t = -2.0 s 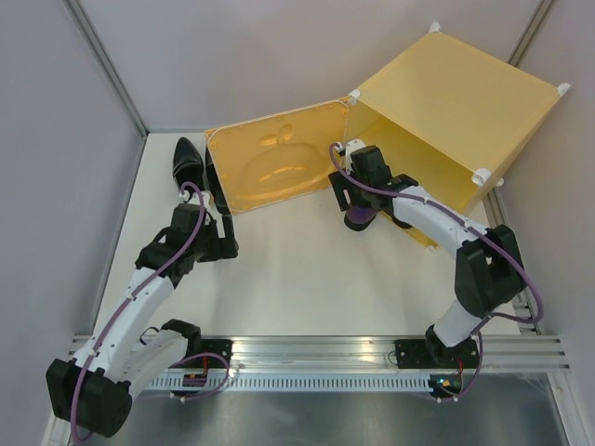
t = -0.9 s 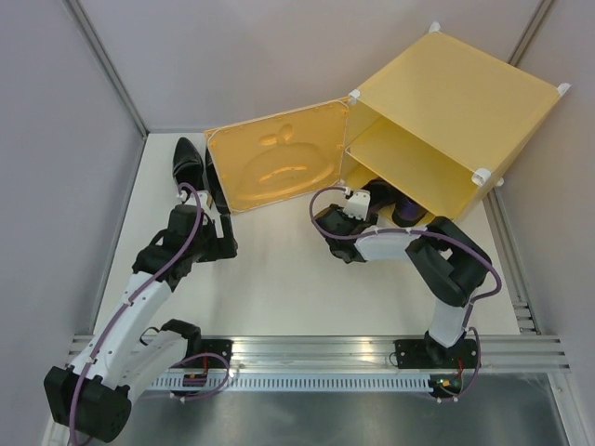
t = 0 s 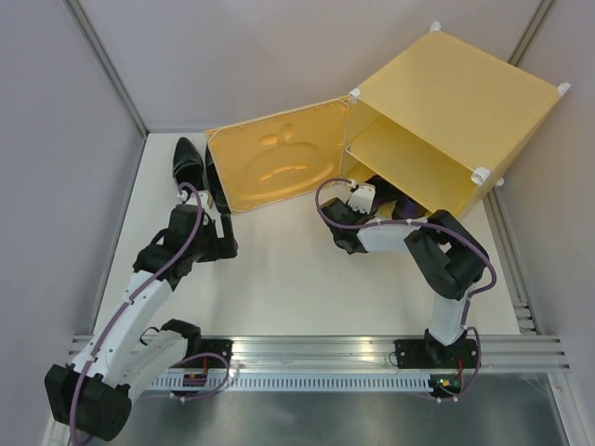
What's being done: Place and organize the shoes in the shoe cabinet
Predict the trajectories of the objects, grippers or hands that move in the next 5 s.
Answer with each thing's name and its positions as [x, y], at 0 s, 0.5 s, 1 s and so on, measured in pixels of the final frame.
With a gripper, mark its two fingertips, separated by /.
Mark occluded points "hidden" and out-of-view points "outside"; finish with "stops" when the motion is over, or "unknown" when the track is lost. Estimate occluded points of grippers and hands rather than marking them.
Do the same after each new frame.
purple shoe: [382, 189] [384, 187] [385, 186] [385, 186] [385, 186] [385, 186] [389, 183] [393, 181] stops
robot's right gripper: [355, 222]/[359, 223] [354, 221]/[362, 223] [350, 217]/[375, 223] [338, 206]/[364, 215] [339, 205]/[362, 216] [344, 208]/[362, 218] [352, 195]/[372, 205] [360, 201]/[379, 209] [367, 201]/[384, 209] [364, 202]/[387, 213] [345, 207]/[368, 212]

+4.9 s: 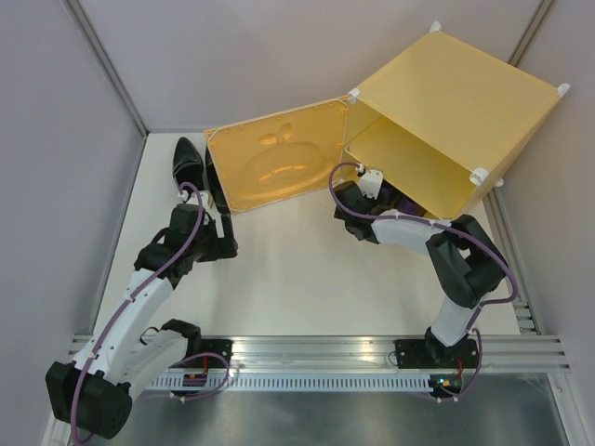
black leather loafer: [191, 177] [191, 177] [191, 177] [191, 177] [191, 177] [191, 177] [191, 177] [191, 177] [191, 177] [191, 177] [174, 198]
robot's left gripper: [206, 249]/[236, 245] [205, 249]/[236, 245] [205, 249]/[236, 245] [204, 248]/[235, 245] [204, 248]/[234, 245] [204, 248]/[234, 244] [199, 245]/[230, 241] [182, 225]/[210, 213] [163, 204]/[180, 190] [177, 195]/[186, 187] [168, 214]/[168, 214]
robot's right gripper: [347, 208]/[370, 213] [345, 202]/[368, 205] [349, 200]/[372, 203] [350, 200]/[373, 203] [352, 208]/[376, 210] [351, 218]/[375, 220] [320, 239]/[347, 231] [329, 252]/[355, 240] [327, 259]/[352, 247] [326, 263]/[350, 251] [328, 267]/[353, 255]

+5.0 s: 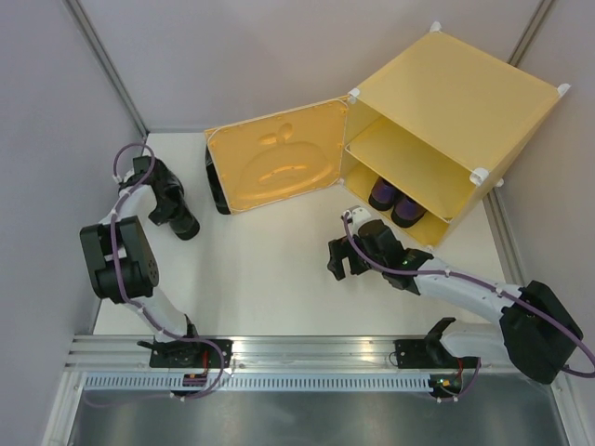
black leather loafer: [173, 200] [189, 229] [199, 239] [223, 254] [254, 256] [300, 249] [321, 251] [332, 253] stops
robot's left gripper: [166, 220]/[166, 220] [178, 250]/[178, 250] [188, 265]/[188, 265] [208, 282]/[208, 282] [238, 279]/[238, 279] [284, 259]/[284, 259] [308, 258]/[315, 260] [290, 243]/[321, 250] [210, 227]/[242, 221] [194, 241]/[226, 235] [192, 241]/[225, 235]
robot's right gripper: [329, 266]/[353, 254] [329, 262]/[355, 249] [329, 260]/[355, 248] [325, 242]/[352, 234] [330, 233]/[359, 228] [339, 237]/[368, 231] [343, 248]/[371, 242] [341, 252]/[369, 247] [323, 264]/[351, 261] [292, 264]/[319, 257] [288, 276]/[303, 270]

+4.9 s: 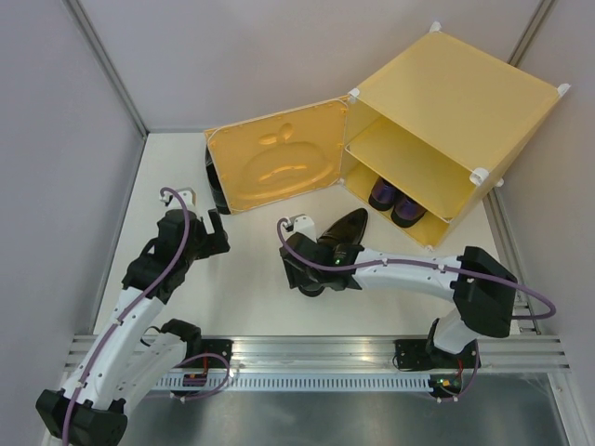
black leather loafer: [332, 253] [328, 247] [325, 223] [343, 195] [361, 167] [377, 144] [380, 148] [382, 151] stops
orange cabinet door: [278, 154] [278, 154] [278, 154] [278, 154] [277, 153] [278, 153] [281, 158] [285, 163] stops
robot's right gripper: [289, 276]/[305, 270] [296, 271]/[300, 269] [300, 255]/[300, 255] [337, 198]/[337, 198] [360, 157]/[360, 157] [354, 154]/[366, 151] [353, 155]/[379, 150] [353, 154]/[379, 148] [348, 160]/[375, 149] [345, 165]/[370, 148] [349, 145]/[378, 127]

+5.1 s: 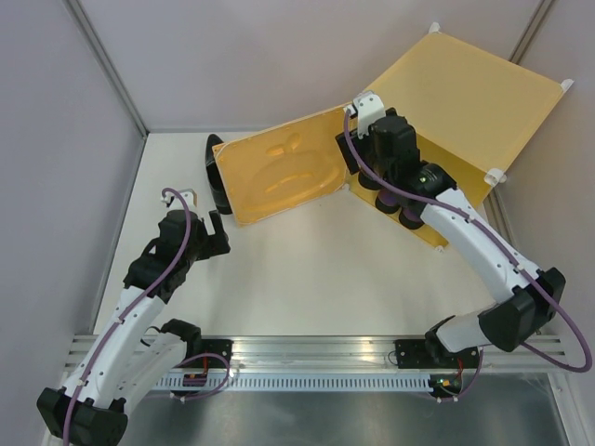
black leather loafer: [383, 151] [383, 151] [385, 149] [387, 146] [394, 144] [402, 143] [408, 141] stops
robot's right gripper: [351, 150]/[382, 135] [362, 179]/[397, 177] [357, 172]/[389, 176] [362, 165]/[388, 170] [371, 159]/[397, 167] [381, 154]/[405, 164] [385, 151]/[410, 163] [381, 154]/[409, 167] [382, 161]/[403, 170] [383, 156]/[404, 166] [380, 153]/[407, 167]

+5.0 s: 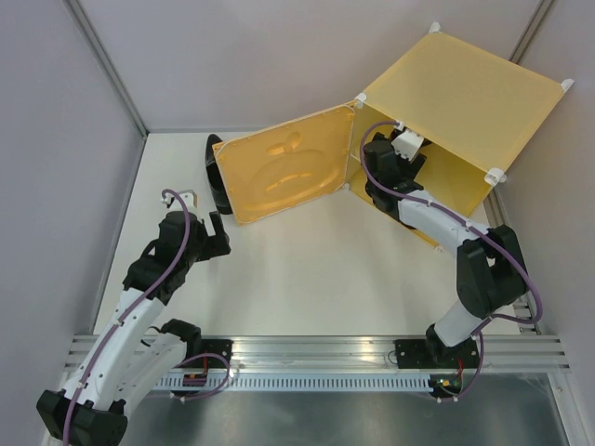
black leather loafer: [219, 175] [219, 175] [219, 175] [219, 175] [219, 175] [197, 199] [194, 228] [221, 260] [253, 272] [297, 263] [334, 253]
robot's left gripper: [194, 243]/[226, 237] [194, 243]/[226, 237] [192, 243]/[224, 234] [184, 211]/[211, 195] [200, 188]/[220, 176] [192, 201]/[192, 201] [187, 242]/[187, 242] [208, 280]/[208, 280] [231, 289]/[231, 289] [278, 267]/[278, 267] [316, 264]/[316, 264]
robot's right gripper: [380, 153]/[407, 167] [374, 163]/[404, 175] [364, 190]/[395, 193] [357, 223]/[385, 218] [358, 224]/[386, 218] [358, 225]/[386, 220] [357, 227]/[385, 221] [357, 224]/[384, 218] [356, 222]/[383, 217] [363, 215]/[391, 210] [377, 225]/[408, 222]

